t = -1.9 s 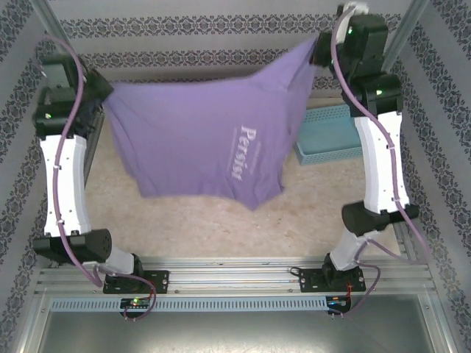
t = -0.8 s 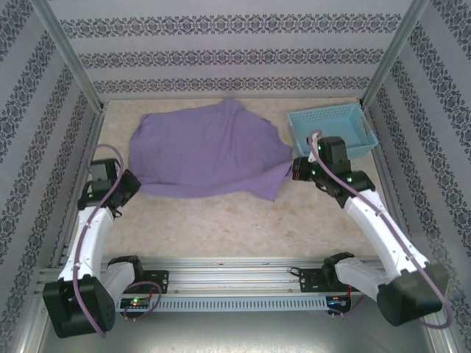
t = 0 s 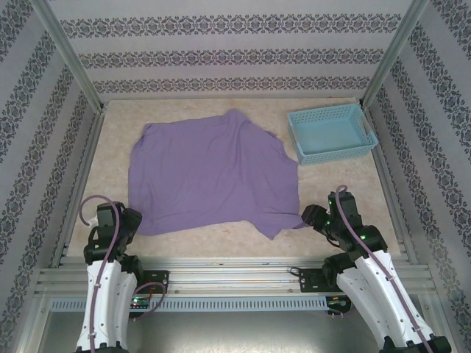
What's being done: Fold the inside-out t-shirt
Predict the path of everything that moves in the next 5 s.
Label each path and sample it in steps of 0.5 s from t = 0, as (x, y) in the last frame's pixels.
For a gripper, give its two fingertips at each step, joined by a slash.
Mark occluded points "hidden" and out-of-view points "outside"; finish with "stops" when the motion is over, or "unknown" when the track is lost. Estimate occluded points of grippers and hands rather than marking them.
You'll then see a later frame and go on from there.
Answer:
purple t-shirt: (210, 176) (210, 177) (210, 177) (211, 178) (213, 179) (213, 181) (214, 184) stops
robot's left gripper: (128, 228)/(134, 216) (138, 195)/(148, 183) (150, 204)/(162, 193) (147, 203)/(160, 191) (146, 192)/(161, 181) (157, 204)/(173, 194) (149, 198)/(166, 188) (145, 145)/(165, 136) (143, 129)/(160, 122) (153, 132)/(163, 129) (159, 137)/(161, 136)
robot's right gripper: (307, 213)/(318, 220) (281, 204)/(294, 206) (258, 232)/(270, 231) (245, 244)/(254, 243) (253, 206)/(267, 206) (262, 192)/(276, 194) (271, 200)/(288, 203) (253, 161)/(271, 163) (260, 183)/(278, 185) (256, 158)/(274, 160) (251, 120)/(265, 121)

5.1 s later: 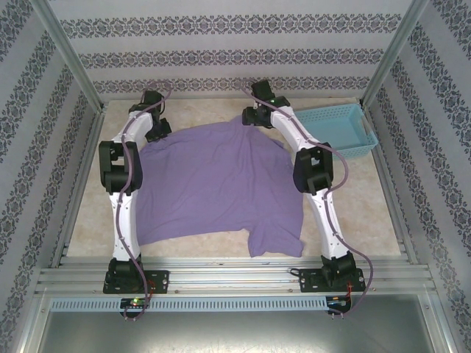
purple t-shirt: (215, 185) (218, 194) (222, 204) (224, 216) (224, 216) (228, 215) (234, 213) stops
robot's left gripper: (159, 137)/(160, 136) (156, 133)/(156, 132) (156, 189)/(158, 188) (144, 198)/(154, 192) (150, 209)/(165, 204) (149, 213)/(158, 210) (150, 210)/(154, 209) (167, 220)/(176, 221) (168, 225)/(176, 226) (160, 218)/(164, 218) (169, 218)/(179, 219)
robot's right gripper: (248, 120)/(261, 120) (256, 127)/(256, 127) (264, 193)/(264, 193) (264, 195)/(276, 193) (268, 193)/(281, 192) (256, 208)/(268, 206) (268, 204)/(280, 204) (268, 204)/(280, 203) (269, 203)/(282, 202) stops

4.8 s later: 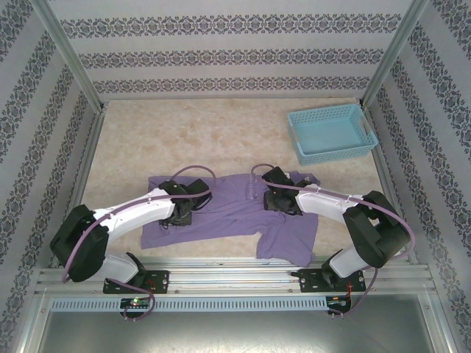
robot's left gripper: (166, 218)/(176, 218) (171, 223)/(178, 224) (173, 227)/(175, 228) (171, 215)/(171, 215) (168, 210)/(168, 210) (168, 209)/(168, 209) (165, 202)/(165, 202) (156, 170)/(156, 169) (152, 192)/(152, 191) (143, 213)/(149, 206) (154, 226)/(163, 220)
robot's right gripper: (270, 202)/(283, 202) (270, 202)/(284, 202) (270, 202)/(284, 202) (277, 176)/(293, 177) (271, 174)/(284, 176) (276, 186)/(287, 187) (281, 180)/(281, 180) (289, 137)/(289, 137) (299, 181)/(300, 181) (300, 199)/(300, 199) (295, 195)/(296, 195)

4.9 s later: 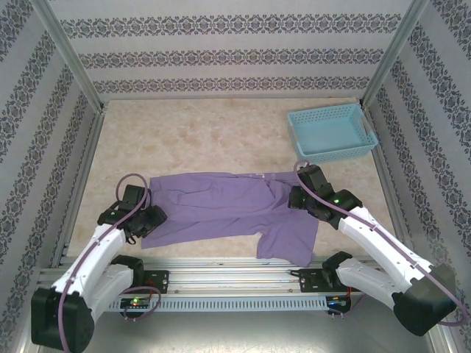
purple t-shirt: (237, 211) (237, 211) (237, 211) (237, 211) (237, 211) (237, 211) (237, 210) (237, 204) (235, 192) (230, 181) (224, 177)
robot's left gripper: (152, 225)/(162, 218) (154, 220)/(159, 216) (151, 202)/(151, 202) (146, 191)/(146, 191) (146, 192)/(146, 192) (147, 192)/(147, 192) (140, 178)/(140, 178) (135, 152)/(135, 152) (137, 140)/(137, 140) (134, 125)/(134, 125) (126, 111)/(126, 111)
robot's right gripper: (296, 194)/(297, 194) (296, 195)/(296, 195) (290, 198)/(291, 198) (305, 193)/(316, 197) (308, 193)/(317, 197) (308, 190)/(313, 192) (318, 172)/(319, 172) (347, 138)/(347, 138) (318, 102)/(318, 102) (293, 72)/(294, 72) (277, 70)/(277, 70)

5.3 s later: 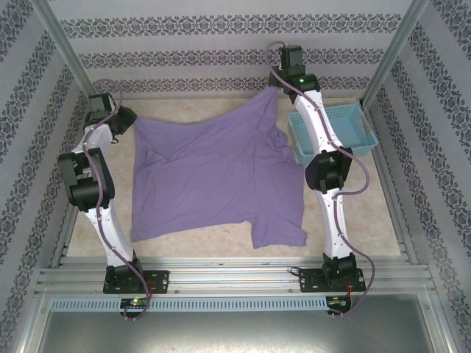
purple t-shirt: (221, 174) (220, 176) (220, 176) (220, 175) (219, 167) (218, 169) (214, 170) (211, 167) (212, 174) (213, 180) (214, 185)
robot's left gripper: (129, 118)/(132, 116) (138, 130)/(148, 123) (142, 134)/(147, 131) (140, 115)/(140, 115) (135, 110)/(135, 109) (138, 114)/(138, 114) (113, 113)/(113, 113) (114, 117)/(114, 117) (115, 132)/(115, 132) (117, 158)/(117, 158) (114, 179)/(120, 171)
robot's right gripper: (280, 73)/(280, 73) (270, 78)/(270, 79) (269, 82)/(270, 82) (276, 81)/(277, 81) (289, 72)/(290, 72) (283, 79)/(284, 79) (277, 82)/(278, 82) (273, 72)/(273, 72) (279, 111)/(279, 111) (288, 146)/(288, 146) (288, 159)/(294, 161)

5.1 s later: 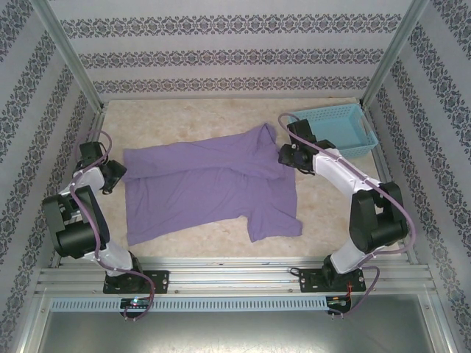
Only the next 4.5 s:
purple t-shirt: (214, 185) (214, 185) (212, 183) (209, 182) (209, 182) (209, 182) (209, 182) (210, 183) (214, 176) (215, 170)
robot's left gripper: (112, 182)/(120, 171) (135, 160)/(145, 151) (131, 164)/(139, 155) (128, 164)/(138, 152) (137, 189)/(153, 177) (126, 237)/(141, 220) (137, 235)/(140, 230) (141, 228)/(141, 228) (137, 215)/(138, 215) (135, 182)/(135, 182)
robot's right gripper: (284, 157)/(296, 160) (257, 130)/(267, 131) (261, 127)/(267, 130) (265, 121)/(273, 124) (268, 159)/(281, 160) (283, 203)/(299, 205) (286, 213)/(302, 217) (288, 222)/(288, 222) (305, 202)/(305, 202) (287, 149)/(287, 149)

